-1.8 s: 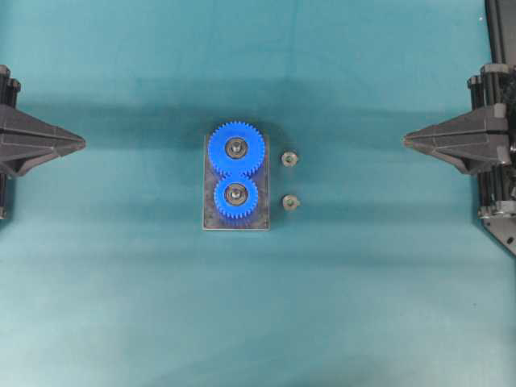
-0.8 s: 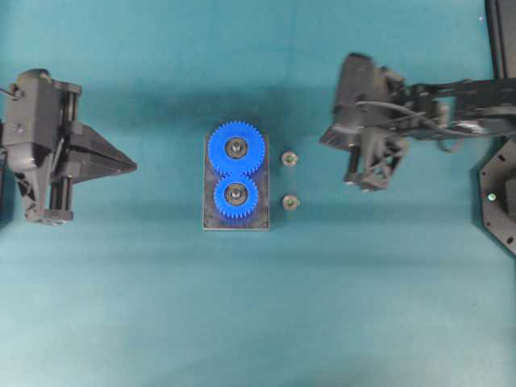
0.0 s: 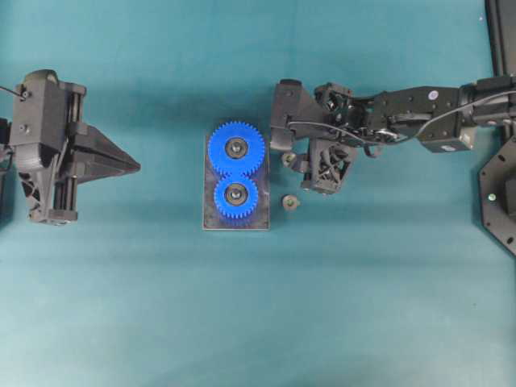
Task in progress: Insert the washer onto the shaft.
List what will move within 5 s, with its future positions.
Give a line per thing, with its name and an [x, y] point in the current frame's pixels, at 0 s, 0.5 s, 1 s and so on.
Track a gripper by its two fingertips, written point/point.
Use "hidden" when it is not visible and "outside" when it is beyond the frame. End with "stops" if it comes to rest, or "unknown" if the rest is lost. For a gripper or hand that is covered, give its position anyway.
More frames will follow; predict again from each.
small metal washer: [289, 159] [289, 159] [277, 153] [266, 147] [256, 144] [248, 145] [240, 147] stops
robot's right gripper: [290, 169]/[295, 137] [285, 171]/[290, 141] [290, 168]/[292, 154] [282, 156]/[284, 140] [243, 151]/[246, 134] [237, 157]/[239, 141] [232, 157]/[235, 141] [233, 153]/[236, 137] [232, 153]/[234, 136] [229, 162]/[237, 119] [252, 166]/[258, 122]

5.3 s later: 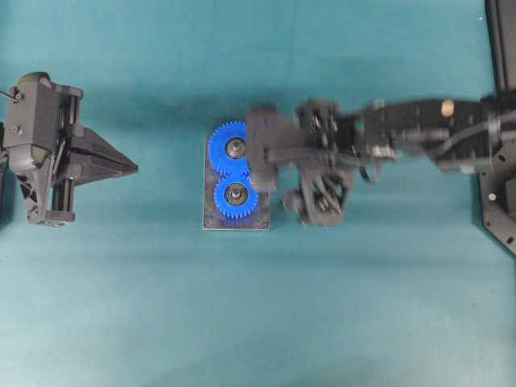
small metal washer: [290, 202] [290, 202] [290, 203] [285, 202] [256, 194] [238, 193] stops
robot's right gripper: [284, 207]/[285, 164] [287, 225]/[286, 186] [292, 218]/[292, 189] [294, 211]/[294, 196] [257, 200]/[258, 183] [233, 203]/[234, 186] [233, 201]/[235, 184] [236, 203]/[237, 186] [235, 203]/[236, 185] [232, 198]/[234, 147] [289, 169]/[290, 145]

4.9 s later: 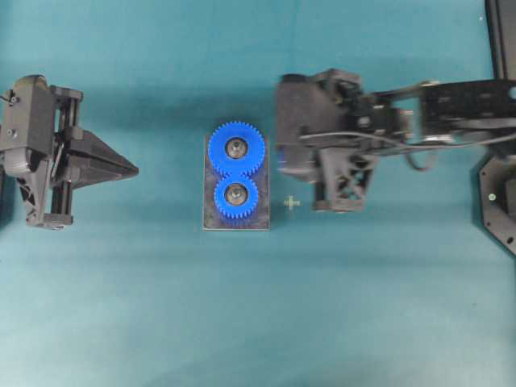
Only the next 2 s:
robot's right gripper: [284, 173]/[284, 144] [317, 159]/[317, 145] [345, 163]/[345, 151] [352, 156]/[352, 143] [355, 147]/[356, 136]

